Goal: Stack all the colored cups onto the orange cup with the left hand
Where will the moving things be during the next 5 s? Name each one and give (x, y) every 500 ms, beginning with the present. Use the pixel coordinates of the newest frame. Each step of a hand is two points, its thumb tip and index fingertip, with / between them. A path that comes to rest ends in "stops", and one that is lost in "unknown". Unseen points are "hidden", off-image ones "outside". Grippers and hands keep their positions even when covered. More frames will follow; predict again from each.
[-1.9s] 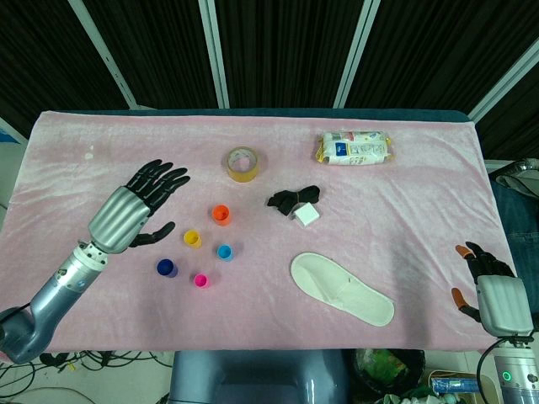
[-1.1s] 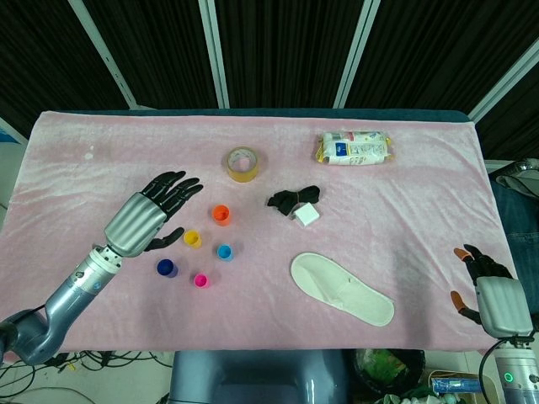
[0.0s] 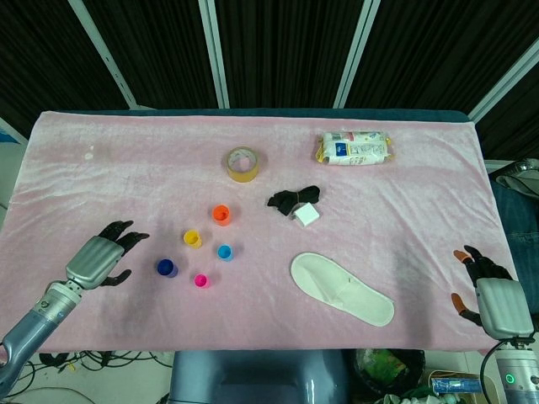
dark blue cup: (168, 268) (168, 268) (168, 268) (167, 262) (163, 229) (192, 205) (211, 203) (216, 206) (219, 211) stops
left robot hand: (130, 271)/(148, 236) (149, 277)/(169, 243) (157, 278)/(174, 253) (162, 269)/(173, 253) (160, 237)/(168, 220) (187, 213)/(196, 197) (207, 210)/(216, 195) (211, 213)/(221, 198) (207, 220)/(224, 192) (180, 236)/(201, 200) (172, 247)/(190, 219)

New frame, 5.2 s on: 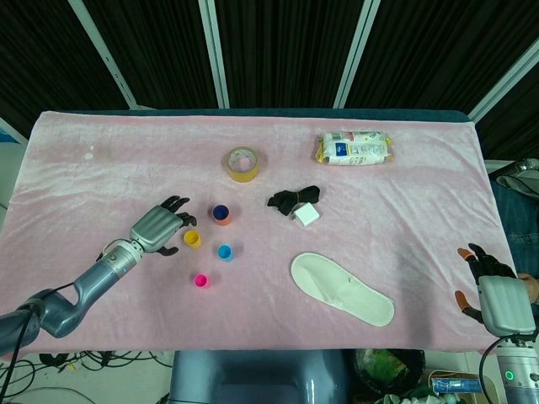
yellow cup: (192, 239) (192, 239) (194, 226) (211, 208) (215, 207) (220, 212) (221, 213) (221, 213) (221, 213) (222, 215) hidden
light blue cup: (225, 252) (225, 252) (225, 252) (225, 252) (225, 252) (225, 252) (225, 252) (225, 252) (225, 252) (225, 250) (223, 232)
left robot hand: (178, 249)/(195, 225) (190, 247)/(201, 231) (192, 234)/(201, 219) (209, 215)/(217, 200) (212, 215)/(220, 199) (211, 222)/(227, 196) (209, 233)/(231, 201) (210, 256)/(234, 230) (217, 261)/(235, 243) (222, 257)/(233, 245) (220, 240)/(229, 227)

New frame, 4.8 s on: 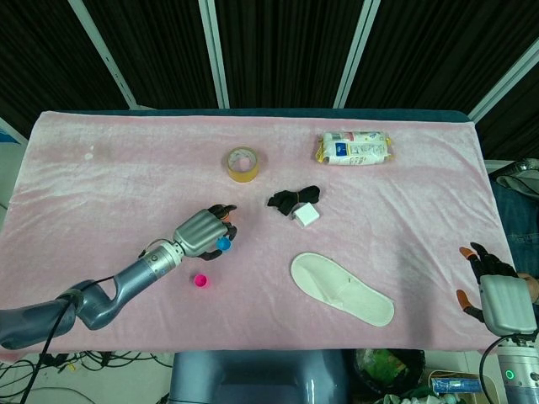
light blue cup: (224, 244) (221, 214) (215, 206) (219, 210) stops
pink cup: (201, 281) (201, 281) (201, 281) (201, 281) (201, 281) (201, 281) (201, 281) (201, 281) (202, 281) (202, 279) (208, 230)
left robot hand: (221, 252)/(231, 239) (219, 222)/(227, 208) (213, 214)/(219, 199) (215, 218)/(225, 199) (204, 230)/(228, 189) (178, 260)/(204, 223) (178, 282)/(206, 249) (190, 288)/(213, 264) (198, 287)/(212, 274) (200, 286)/(209, 274) (206, 239)/(213, 225)

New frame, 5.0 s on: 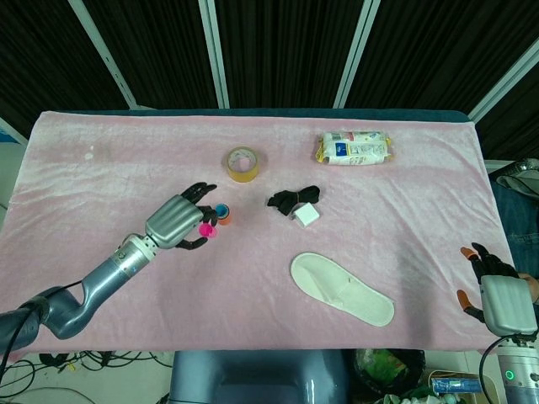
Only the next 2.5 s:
pink cup: (208, 230) (207, 200) (216, 205) (219, 209) stops
left robot hand: (206, 239)/(213, 225) (206, 208)/(211, 193) (214, 212)/(221, 195) (212, 219)/(230, 188) (186, 227)/(206, 181) (119, 261)/(129, 204)

